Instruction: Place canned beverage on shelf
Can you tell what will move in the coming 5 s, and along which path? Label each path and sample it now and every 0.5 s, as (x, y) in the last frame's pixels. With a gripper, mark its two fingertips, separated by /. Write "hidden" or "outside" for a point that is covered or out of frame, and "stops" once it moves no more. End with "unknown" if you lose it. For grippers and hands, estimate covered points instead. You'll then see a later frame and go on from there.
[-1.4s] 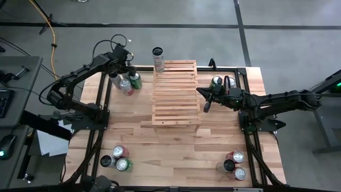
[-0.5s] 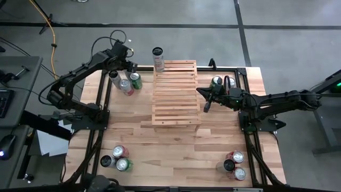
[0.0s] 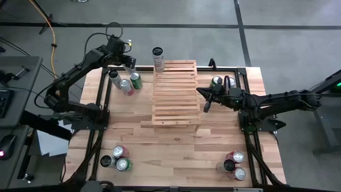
tall silver can with black top: (127, 65) (127, 68) (127, 72) (128, 85) (140, 95) (155, 90) (161, 81) (163, 74) (163, 73) (165, 72) (170, 68)
robot's left gripper: (121, 58)/(129, 60) (114, 53)/(122, 56) (115, 59)/(121, 64) (118, 79)/(120, 87) (135, 86)/(135, 95) (153, 83)/(155, 92) (153, 68)/(158, 75) (154, 68)/(159, 74) (153, 66)/(158, 72) (151, 64)/(157, 73) (140, 65)/(145, 75)
robot's right gripper: (196, 88)/(196, 88) (196, 87)/(196, 87) (197, 86)/(197, 86) (195, 96)/(195, 96) (185, 104)/(185, 98) (168, 104)/(170, 90) (168, 90)/(175, 78) (165, 80)/(174, 70) (165, 77)/(171, 69) (167, 75)/(173, 68) (177, 76)/(182, 68)

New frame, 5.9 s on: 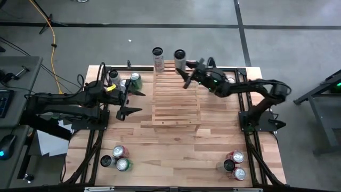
tall silver can with black top: (180, 62) (171, 64) (166, 70) (163, 72) (161, 72) stops
robot's left gripper: (145, 96)/(143, 109) (146, 99)/(144, 112) (145, 91)/(145, 104) (144, 86)/(146, 98) stops
robot's right gripper: (176, 67)/(180, 61) (169, 65)/(174, 59) (164, 76)/(168, 69) (162, 79)/(165, 72) (155, 79)/(159, 72) (156, 78)/(161, 72) (156, 80)/(161, 72) (156, 80)/(161, 72) (156, 80)/(161, 72) (156, 81)/(161, 72) (160, 82)/(166, 71)

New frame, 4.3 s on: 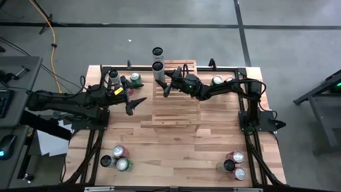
robot's left gripper: (144, 85)/(147, 97) (144, 85)/(147, 98) (144, 85)/(147, 97) (144, 85)/(147, 98) (144, 87)/(147, 99) (136, 76)/(142, 85) (119, 68)/(128, 74) (110, 70)/(121, 73) (108, 73)/(119, 74) (111, 71)/(122, 71) (106, 70)/(116, 70)
robot's right gripper: (156, 80)/(161, 72) (157, 82)/(164, 71) (167, 84)/(174, 71) (184, 94)/(189, 80) (195, 95)/(202, 83) (195, 94)/(202, 81) stops

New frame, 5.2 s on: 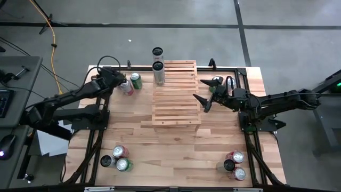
tall silver can with black top: hidden hidden hidden hidden hidden hidden hidden hidden (119, 65) (125, 77) (134, 98)
robot's left gripper: (105, 73)/(116, 72) (107, 71)/(118, 70) (108, 71)/(118, 70) (107, 71)/(119, 71) (108, 71)/(121, 72) (107, 74)/(120, 73) (108, 75)/(119, 75) (110, 75)/(118, 74) (110, 60)/(119, 61) (122, 75)/(126, 82) (132, 90)/(132, 99)

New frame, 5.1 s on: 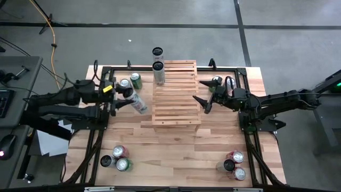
tall silver can with black top: (135, 100) (137, 114) (137, 127) (139, 128) (144, 127) (147, 127) (151, 126) (163, 121) (185, 107) (193, 78) (177, 60)
robot's left gripper: (133, 91)/(134, 100) (136, 103)/(134, 113) (135, 122)/(130, 132) (138, 121)/(134, 132) (143, 121)/(139, 132) (146, 121)/(143, 131) (146, 120)/(143, 131) (141, 112)/(138, 126) (129, 104)/(126, 119) stops
robot's right gripper: (193, 96)/(198, 82) (184, 108)/(184, 93) (156, 123)/(153, 107) (150, 131)/(147, 116) (151, 138)/(146, 123) (150, 138)/(147, 123) (151, 134)/(149, 125) (165, 126)/(164, 117) (186, 113)/(189, 104) (189, 82)/(192, 75) (172, 64)/(176, 58)

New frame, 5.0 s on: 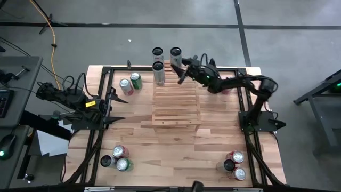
robot's right gripper: (171, 64)/(175, 58) (167, 60)/(171, 55) (167, 62)/(171, 57) (166, 63)/(172, 56) (167, 63)/(173, 55) (170, 65)/(176, 57) (178, 71)/(184, 62) (179, 65)/(179, 64) (178, 64)/(178, 64) stops

